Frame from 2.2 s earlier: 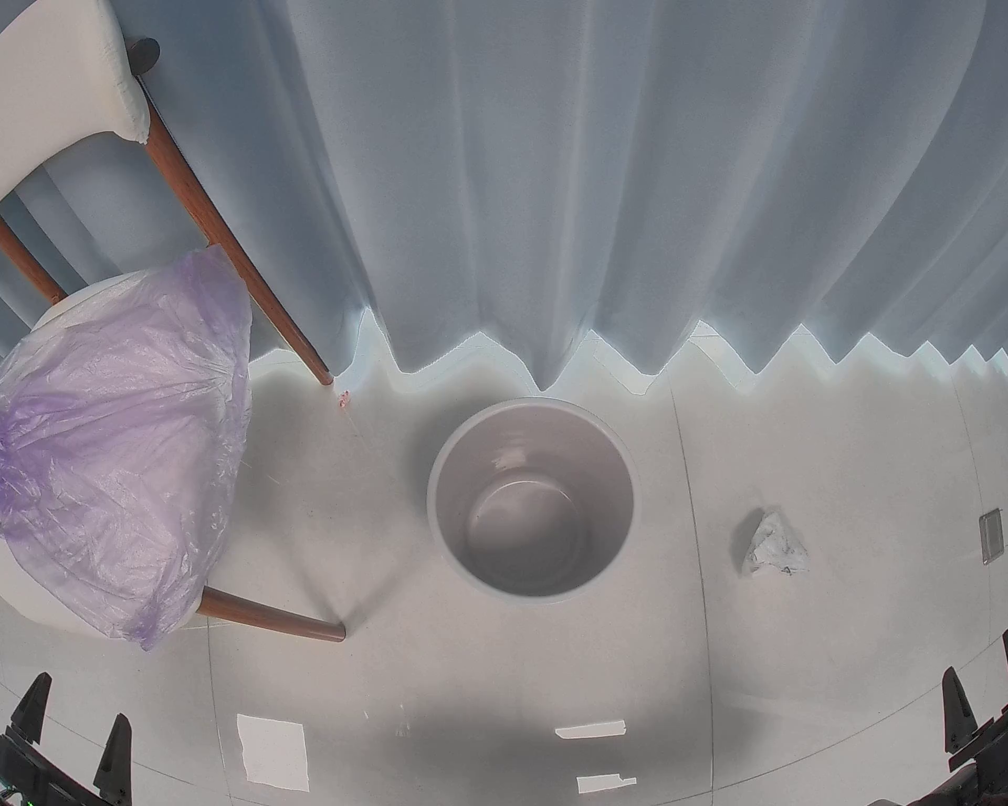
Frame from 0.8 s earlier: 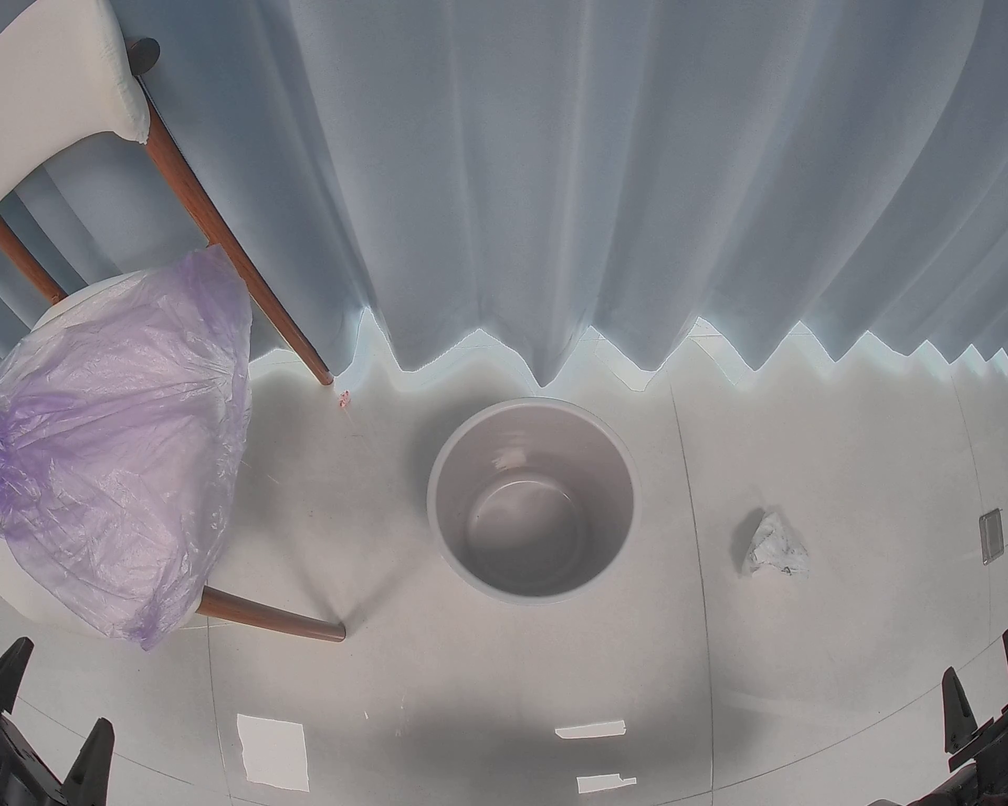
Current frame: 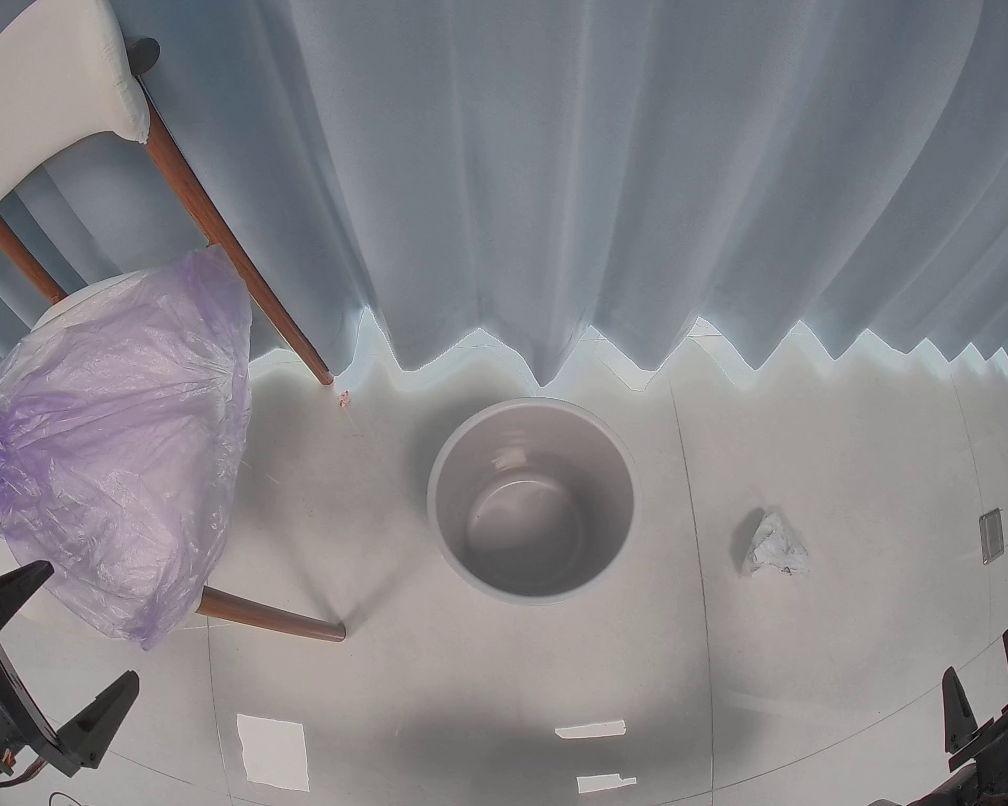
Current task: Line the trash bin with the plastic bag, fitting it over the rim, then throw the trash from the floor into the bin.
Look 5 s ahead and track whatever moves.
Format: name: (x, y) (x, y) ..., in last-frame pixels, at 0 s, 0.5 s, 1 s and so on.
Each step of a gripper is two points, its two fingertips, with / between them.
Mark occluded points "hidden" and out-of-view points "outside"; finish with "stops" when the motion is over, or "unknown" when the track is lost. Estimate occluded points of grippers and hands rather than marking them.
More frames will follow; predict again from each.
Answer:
robot's left gripper: (50, 566)/(130, 673) (59, 462)/(138, 580) (141, 440)/(219, 566) (171, 440)/(267, 544) (170, 463)/(266, 561) (165, 475)/(260, 562) (161, 449)/(253, 528) (149, 417)/(237, 491) (150, 439)/(223, 506) (176, 451)/(180, 454) (212, 475)/(216, 479)

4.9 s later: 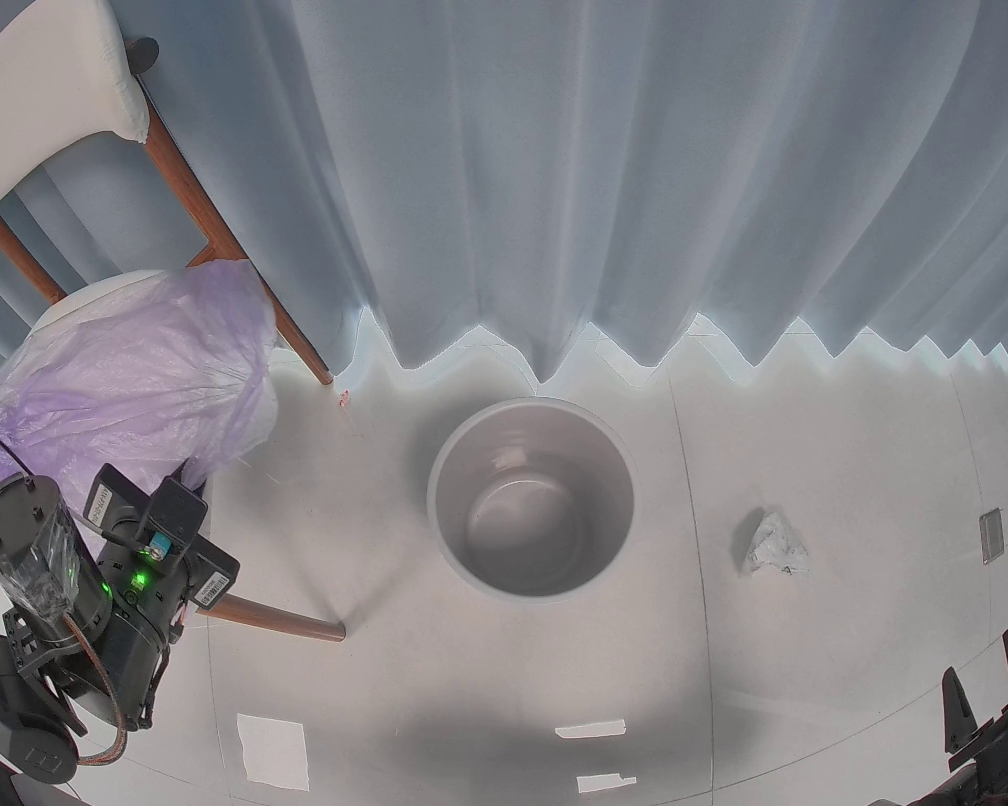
purple plastic bag: (135, 439) (172, 443) (187, 453) (221, 477) (224, 485) (232, 457) (245, 467) (268, 485) (310, 503) (351, 512) (398, 527)
robot's left gripper: (197, 466)/(201, 470) (251, 509)/(256, 513) (269, 488)/(274, 491) (294, 534)/(297, 539) (289, 487)/(291, 491) (313, 453)/(315, 455) (341, 472)/(343, 474) (372, 511)/(375, 513) (412, 531)/(414, 536) (456, 581)/(458, 588) (477, 628)/(479, 636)

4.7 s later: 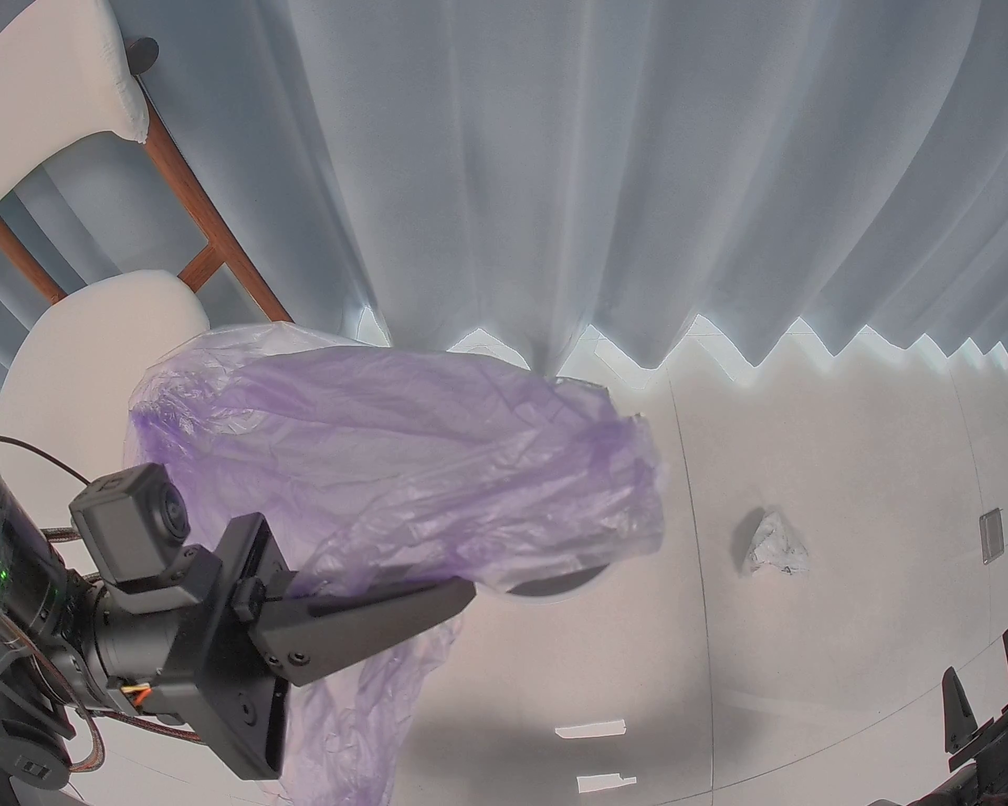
purple plastic bag: (370, 512) (416, 537) (461, 504) (497, 485) (507, 504) (494, 497) (482, 497) (468, 522) (431, 526) (426, 521) (437, 523)
robot's left gripper: (462, 581)/(464, 589) (488, 662)/(490, 672) (483, 625)/(485, 635) (467, 563)/(469, 570) (446, 500)/(449, 504) (452, 497)/(454, 500) (452, 487)/(454, 490) (454, 488)/(457, 493) (447, 490)/(450, 496) (451, 520)/(454, 526) (458, 531)/(461, 536)

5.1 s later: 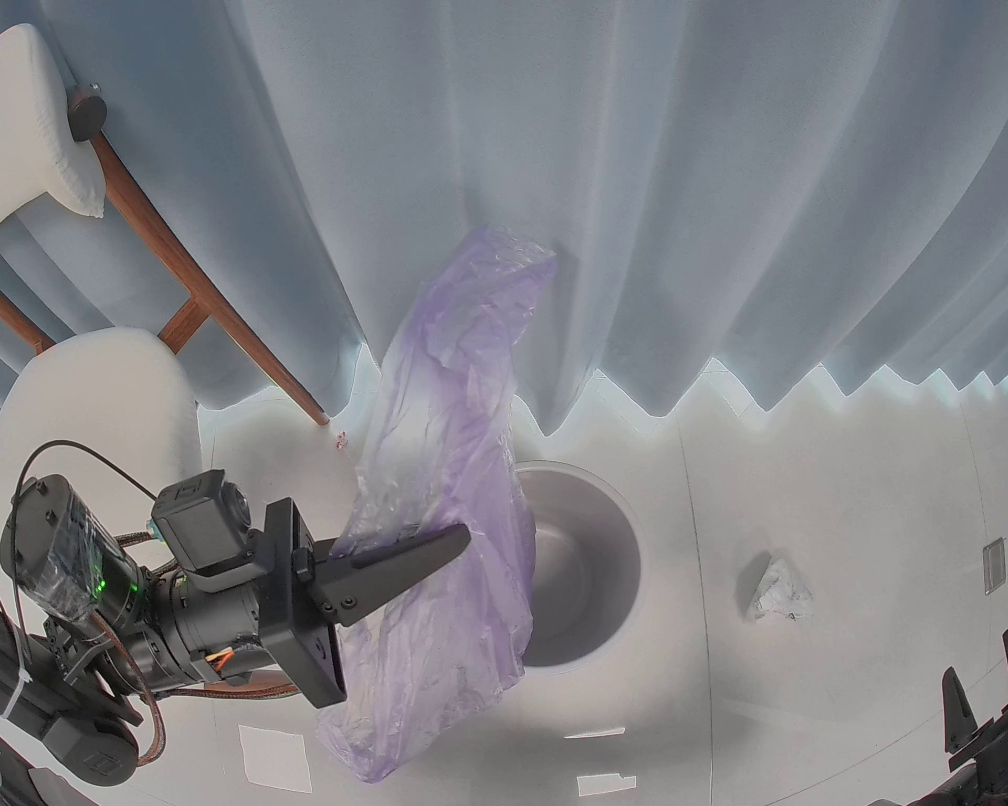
purple plastic bag: (439, 524) (449, 518) (428, 531) (424, 531) (419, 532) (435, 555) (426, 551) (414, 541) (413, 532) (414, 518) (415, 490)
robot's left gripper: (457, 530)/(460, 535) (441, 513)/(444, 518) (433, 511)/(436, 515) (402, 502)/(405, 504) (390, 504)/(393, 507) (421, 570)/(424, 573) (410, 560)/(413, 564) (413, 541)/(416, 545) (412, 510)/(415, 514) (415, 483)/(418, 486) (410, 453)/(414, 456)

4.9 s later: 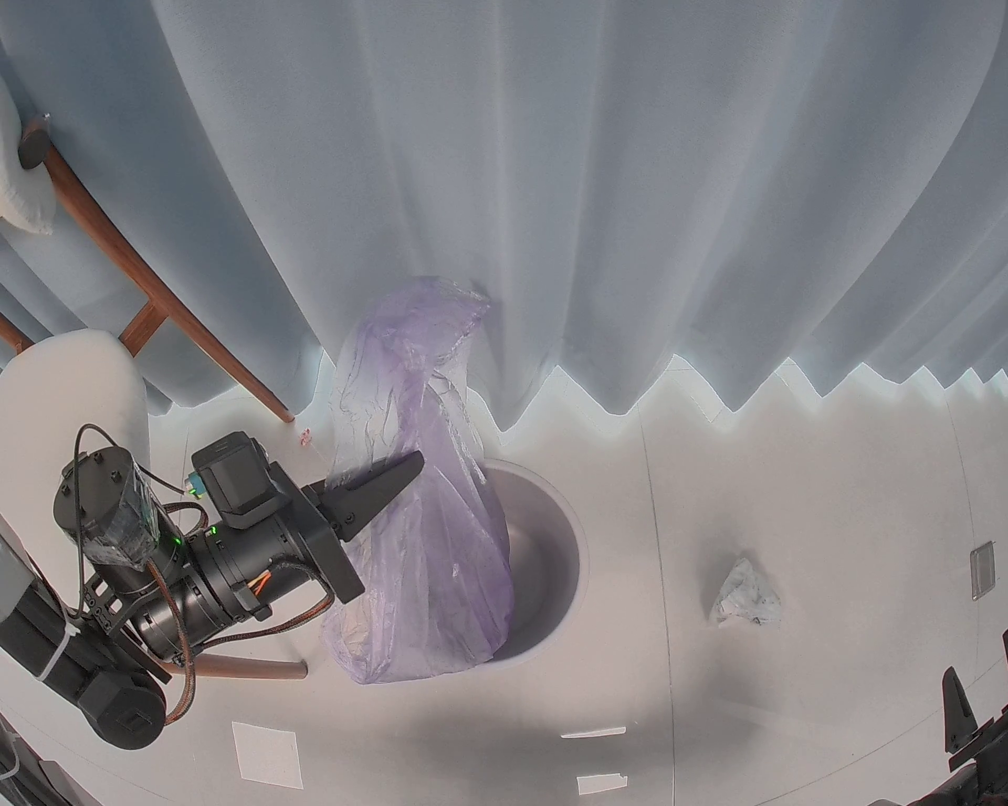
purple plastic bag: (417, 496) (406, 464) (413, 457) (410, 450) (408, 446) (410, 449) (412, 453) (414, 454) (418, 457) (425, 464) (437, 481)
robot's left gripper: (413, 458)/(417, 460) (392, 427)/(395, 429) (409, 412)/(413, 414) (387, 389)/(391, 391) (398, 401)/(401, 402) (407, 421)/(410, 423) (404, 415)/(408, 417) (405, 411)/(408, 412) (411, 428)/(415, 430) (416, 462)/(420, 465) (431, 489)/(434, 492)
robot's right gripper: (951, 672)/(1005, 638) (950, 672)/(1005, 638) (951, 672)/(1005, 638) (949, 673)/(1005, 638) (982, 643)/outside (994, 643)/outside (994, 594)/(991, 589) (958, 559)/(951, 567) (904, 543)/(905, 560) (839, 557)/(852, 575) (785, 561)/(807, 581)

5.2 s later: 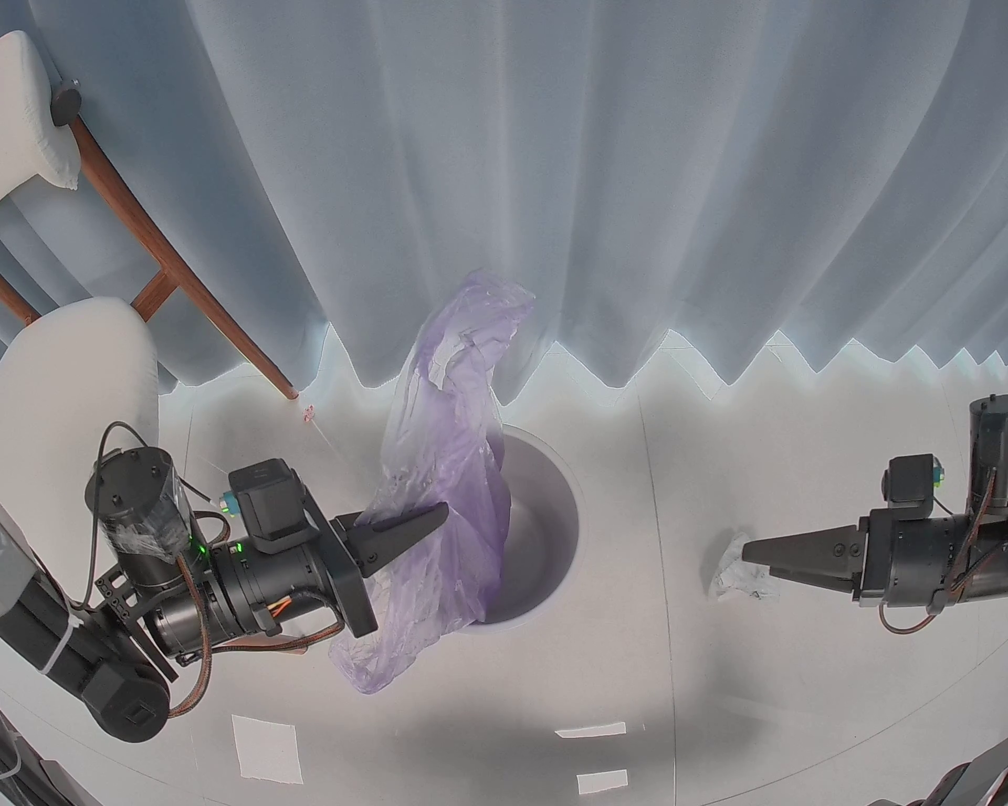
purple plastic bag: (441, 490) (466, 497) (475, 501) (480, 504) (484, 508) (495, 514) (506, 517) (509, 518) (510, 514) (513, 513) (521, 513)
robot's left gripper: (439, 507)/(442, 510) (451, 533)/(454, 536) (459, 549)/(462, 552) (462, 557)/(465, 561) (462, 573)/(466, 576) (479, 597)/(482, 601) (481, 606)/(484, 610) stops
robot's right gripper: (750, 559)/(777, 575) (698, 569)/(736, 578) (679, 585)/(720, 589) (659, 576)/(701, 579) (614, 568)/(662, 571) (586, 541)/(645, 549) (561, 469)/(625, 487) (556, 482)/(620, 499) (556, 459)/(616, 490) (544, 444)/(601, 481) (567, 457)/(575, 463)

